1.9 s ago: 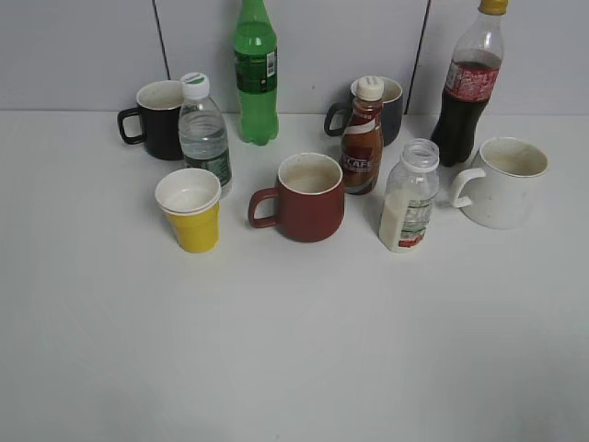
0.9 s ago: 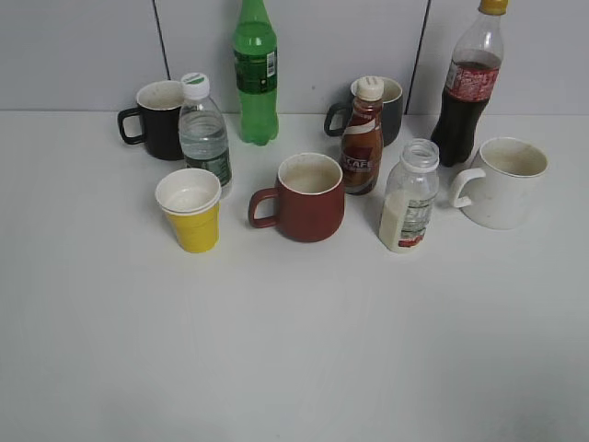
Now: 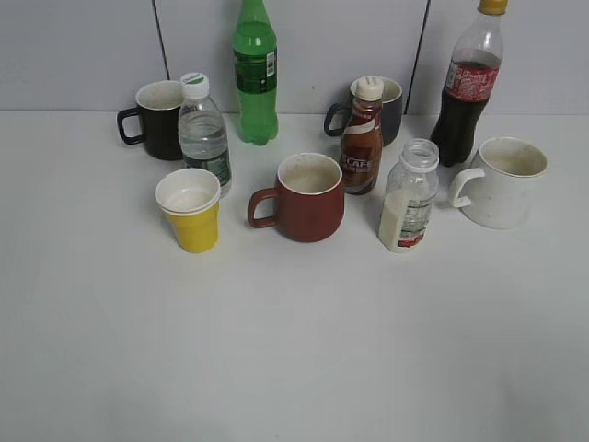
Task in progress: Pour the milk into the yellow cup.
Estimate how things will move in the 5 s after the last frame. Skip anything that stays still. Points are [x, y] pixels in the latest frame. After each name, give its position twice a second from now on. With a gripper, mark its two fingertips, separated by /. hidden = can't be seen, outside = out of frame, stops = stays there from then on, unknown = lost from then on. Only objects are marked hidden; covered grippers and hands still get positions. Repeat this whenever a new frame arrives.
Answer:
robot's left gripper: outside outside outside/[32, 90] [73, 181]/[103, 189] [111, 223]/[143, 241] [164, 221]/[191, 249] [199, 215]/[225, 241] [201, 209]/[228, 231] [213, 198]/[239, 220] [217, 201]/[234, 215] [207, 203]/[224, 217]
robot's right gripper: outside outside [500, 101]/[558, 88] [421, 178]/[468, 159] [406, 235]/[447, 216] [405, 238]/[446, 219] [408, 237]/[449, 218] [408, 237]/[450, 218] [409, 237]/[450, 217] [408, 233]/[450, 213] [390, 214]/[432, 196]

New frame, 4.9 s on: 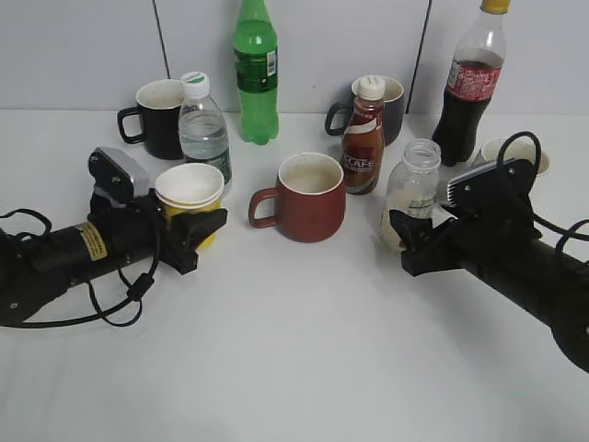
yellow paper cup: [191, 205] [182, 202] [181, 202] [190, 200] [199, 199] [209, 198] [260, 210] [274, 208] [277, 209] stops
clear plastic milk bottle: [410, 196] [410, 196] [410, 196] [388, 168] [367, 140] [345, 112] [331, 122] [333, 130] [331, 127] [329, 121] [326, 116]
robot's left gripper: [210, 201]/[227, 215] [201, 197]/[219, 212] [201, 197]/[219, 212] [201, 197]/[219, 212] [203, 181]/[221, 196] [231, 194]/[245, 213] [284, 206]/[298, 228] [301, 205]/[316, 228] stops
robot's right gripper: [394, 217]/[436, 199] [381, 216]/[421, 199] [376, 206]/[413, 190] [382, 206]/[412, 194] [378, 160]/[409, 142] [319, 140]/[344, 109] [311, 142]/[325, 101] [318, 143]/[319, 99] [321, 130]/[318, 86] [319, 121]/[314, 78] [318, 114]/[311, 72]

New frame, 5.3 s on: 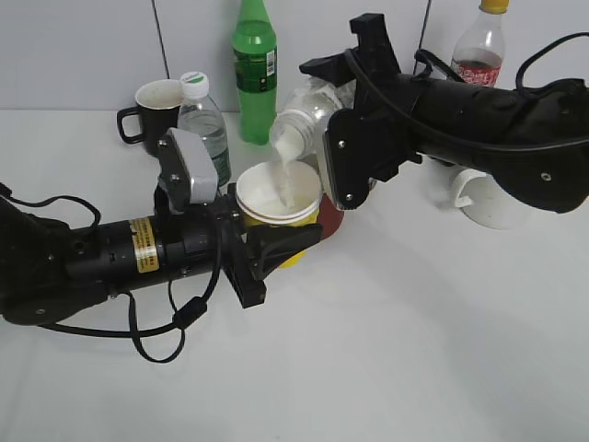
yellow paper cup: [280, 214] [280, 214] [280, 214] [280, 214] [280, 214] [240, 201] [190, 196] [181, 196] [184, 216] [186, 219] [188, 220]
clear plastic milk bottle: [325, 113] [324, 112] [324, 112] [325, 109] [327, 104] [342, 71] [391, 70] [423, 138] [417, 166] stops
robot's left gripper: [304, 209]/[318, 233] [304, 210]/[319, 233] [304, 210]/[319, 234] [305, 211]/[319, 234] [304, 210]/[319, 234] [269, 194]/[283, 214] [215, 192]/[231, 208] [200, 190]/[218, 204] [202, 211]/[219, 224] [205, 215]/[225, 230] [199, 217]/[228, 238]
robot's right gripper: [316, 109]/[309, 67] [316, 107]/[307, 65] [316, 106]/[307, 65] [317, 105]/[308, 63] [314, 106]/[314, 61] [317, 93]/[342, 55] [364, 91]/[398, 74] [383, 163]/[415, 149] [379, 182]/[410, 168] stops

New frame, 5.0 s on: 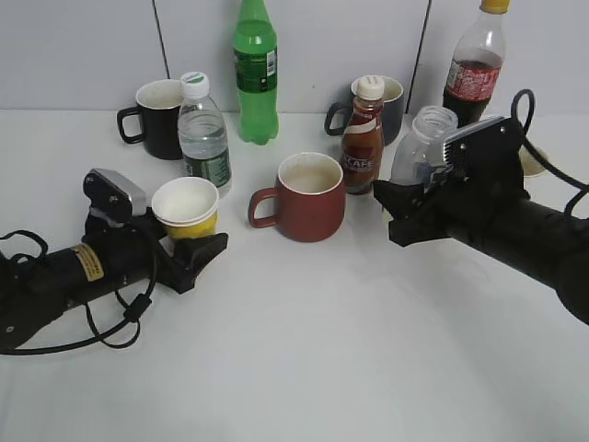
clear plastic milk bottle: [414, 169] [414, 182] [415, 194] [415, 207] stops
robot's left gripper: [198, 218]/[227, 239] [182, 225]/[213, 245] [170, 225]/[203, 244] [164, 236]/[197, 255] [131, 244]/[169, 263] [106, 201]/[149, 219] [48, 196]/[99, 204] outside outside stops
robot's right gripper: [377, 188]/[408, 174] [382, 210]/[412, 197] [383, 214]/[413, 201] [379, 223]/[418, 206] [391, 242]/[432, 227] [419, 249]/[464, 238] [479, 239]/[536, 232] [543, 278]/outside outside outside outside

